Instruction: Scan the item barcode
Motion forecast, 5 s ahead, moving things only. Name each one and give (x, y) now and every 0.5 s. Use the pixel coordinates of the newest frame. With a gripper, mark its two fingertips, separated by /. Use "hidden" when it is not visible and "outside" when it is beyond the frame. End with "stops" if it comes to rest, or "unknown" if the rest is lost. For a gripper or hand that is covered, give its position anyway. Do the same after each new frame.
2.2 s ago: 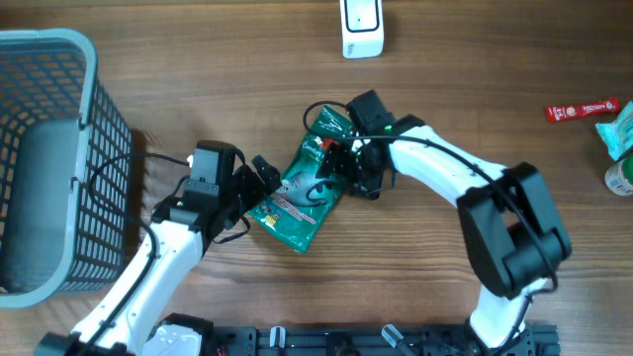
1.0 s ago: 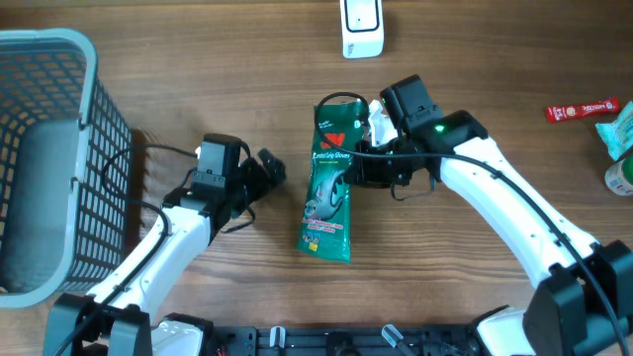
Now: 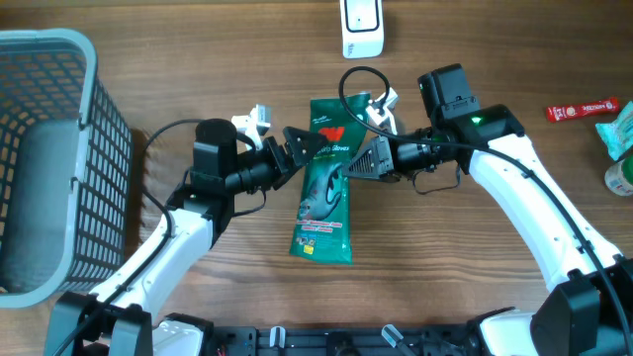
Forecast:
green 3M gloves pouch: (329, 179) (324, 175) (319, 176) (314, 183) (307, 234) (295, 239) (285, 226) (281, 214) (296, 213) (311, 212) (326, 211)
robot's left gripper: (305, 158)/(325, 140) (317, 138)/(318, 138) (302, 149)/(302, 149) (302, 156)/(302, 155) (308, 226)/(308, 226) (308, 234)/(308, 233) (303, 229)/(303, 229) (289, 217)/(289, 216) (287, 211)/(286, 210) (287, 210)/(286, 207) (287, 214)/(285, 203)
robot's right gripper: (343, 172)/(344, 172) (347, 174)/(352, 176) (383, 171)/(416, 172) (373, 197)/(406, 204) (369, 228)/(398, 249) (367, 218)/(402, 246) (353, 146)/(377, 135) (356, 178)/(354, 133) (353, 151)/(360, 164) (326, 171)/(348, 206) (322, 204)/(322, 205)

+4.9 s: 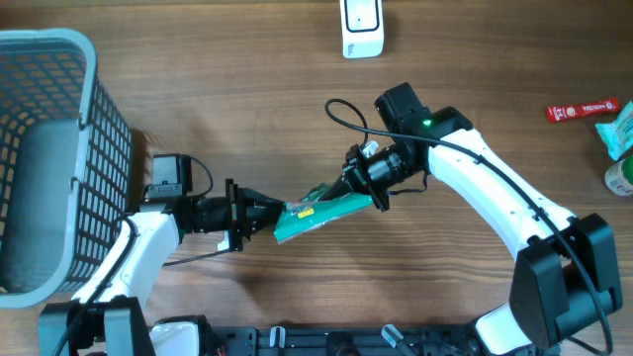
green 3M gloves pouch: (322, 211) (340, 212) (358, 213) (378, 197) (401, 112) (425, 27) (416, 18) (407, 9) (420, 4) (583, 87) (571, 91)
robot's left gripper: (287, 211)/(286, 206) (290, 232)/(283, 187) (289, 232)/(280, 188) (289, 232)/(279, 188) (279, 233)/(264, 192) (265, 234)/(246, 195) (263, 234)/(244, 195) (256, 235)/(236, 196) stops
robot's right gripper: (320, 203)/(320, 204) (371, 199)/(371, 200) (381, 214)/(381, 215) (380, 205)/(380, 206) (425, 134)/(425, 135) (448, 24)/(448, 24) (395, 10)/(395, 10) outside outside (605, 78)/(605, 78) (618, 19)/outside

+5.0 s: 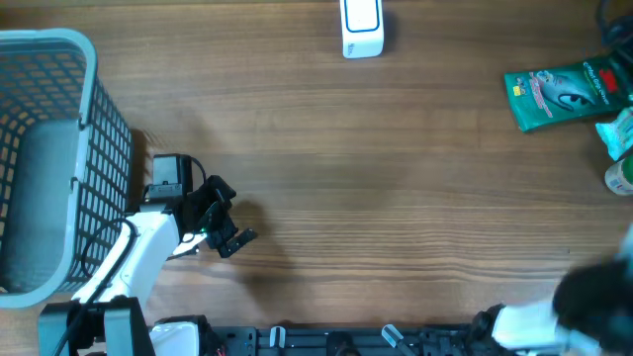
robot's left gripper: (255, 235)/(235, 196) (255, 235)/(235, 196) (255, 235)/(235, 196) (255, 235)/(235, 196) (255, 235)/(235, 196) (255, 235)/(235, 196) (251, 247)/(231, 207) (213, 262)/(186, 217) (194, 243)/(159, 206) (148, 217)/(135, 184) (143, 221)/(159, 191)
robot's right gripper: (618, 19)/outside (563, 149)/(610, 180) (525, 172)/(575, 189) (458, 187)/(507, 170) (442, 186)/(483, 181) stops

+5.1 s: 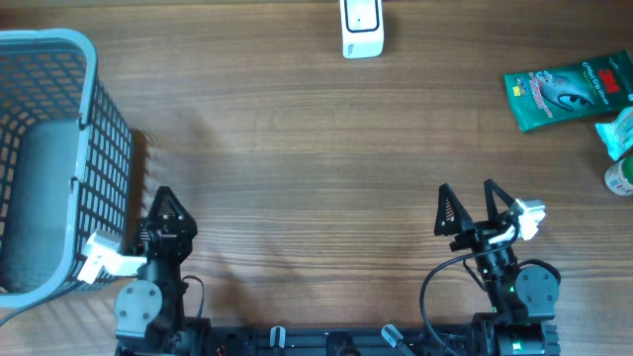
robot's left gripper: (145, 218)/(164, 189) (148, 205)/(189, 186) (157, 199)/(202, 185) (162, 197)/(210, 188) stops

